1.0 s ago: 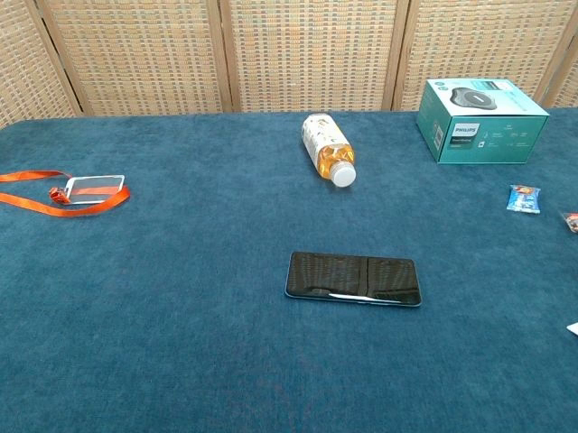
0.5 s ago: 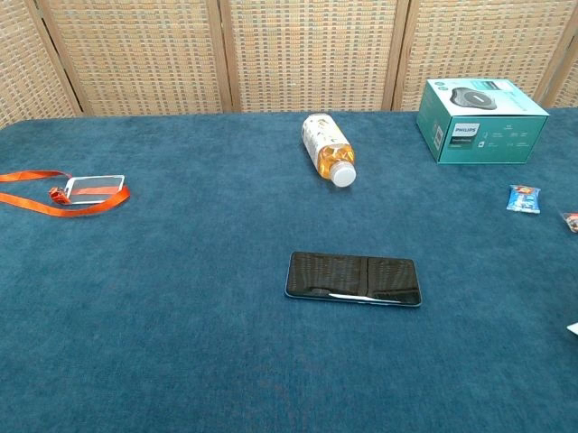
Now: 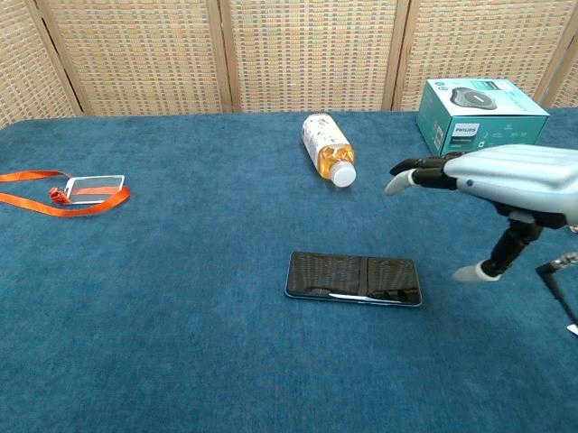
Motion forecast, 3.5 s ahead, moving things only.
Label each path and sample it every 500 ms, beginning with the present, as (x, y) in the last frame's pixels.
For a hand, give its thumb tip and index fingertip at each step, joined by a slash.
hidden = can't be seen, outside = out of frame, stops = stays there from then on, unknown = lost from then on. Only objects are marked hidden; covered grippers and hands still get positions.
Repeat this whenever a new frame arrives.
light blue smartphone: (353, 279) (353, 279) (353, 279) (353, 278) (348, 239) (340, 223) stops
five-fingered robot hand: (455, 276)/(387, 192) (395, 314)/(331, 239) (360, 308)/(306, 240) (349, 308)/(303, 253) (343, 244)/(313, 232) (348, 198)/(328, 187) (340, 183)/(312, 153) (504, 168)/(455, 78)

